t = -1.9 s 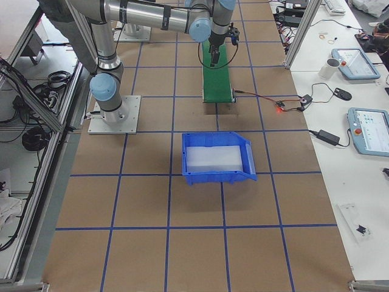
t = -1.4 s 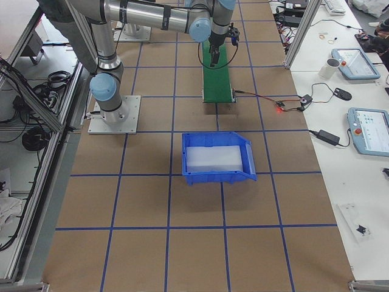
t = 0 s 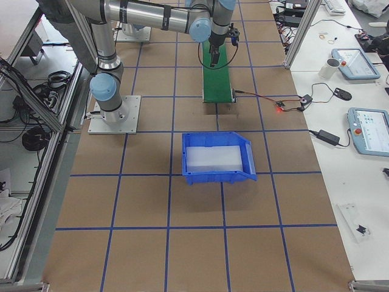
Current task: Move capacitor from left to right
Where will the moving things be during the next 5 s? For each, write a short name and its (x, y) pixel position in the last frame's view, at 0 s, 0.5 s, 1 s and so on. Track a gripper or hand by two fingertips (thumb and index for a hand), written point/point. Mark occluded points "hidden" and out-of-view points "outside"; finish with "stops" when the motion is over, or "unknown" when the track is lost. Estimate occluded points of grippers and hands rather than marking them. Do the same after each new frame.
robot's left gripper: outside outside/(207, 3) (211, 11)/(211, 14) (209, 19)/(210, 21) (209, 23)/(209, 26) (209, 20)/(210, 25) (215, 8)/(217, 17) outside/(225, 3) outside outside outside
robot's right gripper: (210, 54)/(212, 67) (210, 54)/(212, 67) (210, 54)/(212, 67) (210, 54)/(211, 67) (210, 54)/(211, 67) (210, 54)/(211, 67) (210, 54)/(211, 67) (210, 54)/(212, 67) (210, 66)/(212, 79) (209, 70)/(210, 84) (211, 71)/(212, 85)

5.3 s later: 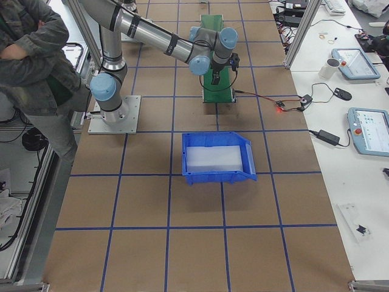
bystander's hand: outside (354, 22)/(351, 19) (354, 22)/(351, 19) (355, 22)/(351, 19) (355, 22)/(351, 19) (365, 25)/(362, 23) (374, 26)/(370, 25) (371, 23)/(367, 21) (369, 20)/(363, 16) outside outside
robot's left gripper: outside/(223, 0) outside/(223, 1) outside/(223, 2) outside/(224, 3) outside/(213, 3) outside outside outside outside outside outside
robot's right gripper: (212, 70)/(212, 84) (212, 70)/(212, 84) (212, 72)/(213, 86) (212, 74)/(213, 88) (212, 74)/(213, 89) (212, 74)/(213, 89) (212, 74)/(212, 89) (212, 74)/(212, 89) (214, 75)/(214, 90) (214, 76)/(214, 90) (213, 79)/(213, 90)

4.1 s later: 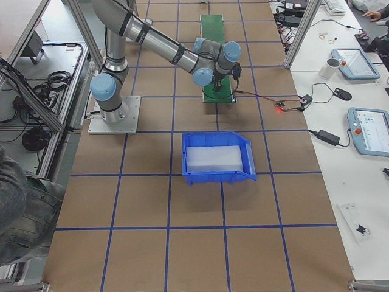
small black capacitor: hidden hidden hidden (214, 89) (216, 99) (219, 110) (221, 120) (220, 135) (219, 149) (219, 156) (219, 157)
robot's left gripper: outside outside outside outside outside outside/(198, 2) outside/(197, 2) outside outside/(197, 0) outside outside
robot's right gripper: (214, 75)/(214, 90) (214, 76)/(214, 90) (212, 80)/(213, 90) (211, 84)/(211, 89) (216, 85)/(217, 90) (219, 101)/(220, 107) (217, 119)/(218, 125) (215, 137)/(216, 142) (216, 148)/(217, 154) (215, 152)/(216, 159) (215, 155)/(216, 161)

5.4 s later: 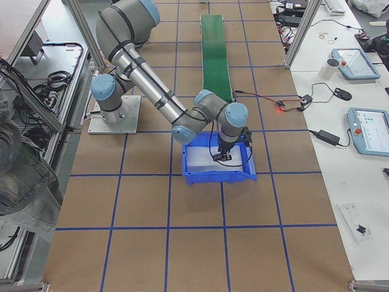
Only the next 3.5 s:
bystander's hand: outside outside outside outside outside outside (374, 22)/(370, 19) (366, 24)/(362, 21)
robot's right gripper: (220, 153)/(222, 160) (224, 145)/(228, 159) (225, 129)/(228, 145) (225, 93)/(226, 108) (223, 63)/(223, 76) (218, 48)/(218, 60) (215, 42)/(214, 54) (214, 43)/(214, 54)

